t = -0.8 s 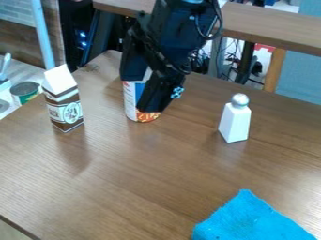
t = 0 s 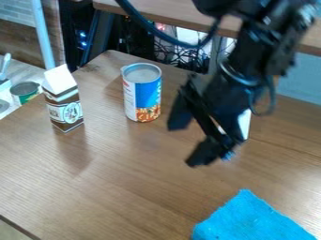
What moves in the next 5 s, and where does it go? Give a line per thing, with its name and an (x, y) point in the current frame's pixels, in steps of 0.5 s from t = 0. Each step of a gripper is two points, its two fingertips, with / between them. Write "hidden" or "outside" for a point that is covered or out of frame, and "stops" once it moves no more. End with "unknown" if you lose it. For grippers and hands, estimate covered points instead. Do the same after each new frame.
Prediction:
blue folded cloth: (255, 234) (255, 234) (255, 234) (255, 234) (235, 238) (184, 217) (133, 196) (99, 183) (105, 184) (152, 199) (199, 214)
black robot gripper: (173, 128)/(192, 163) (216, 159)/(240, 197) (254, 192)/(281, 234) (255, 215)/(283, 238) (230, 232)/(261, 238) (180, 208)/(208, 223) (130, 183)/(155, 206) (97, 170)/(120, 193) (103, 174)/(127, 194) (150, 191)/(176, 210) (197, 208)/(226, 227)

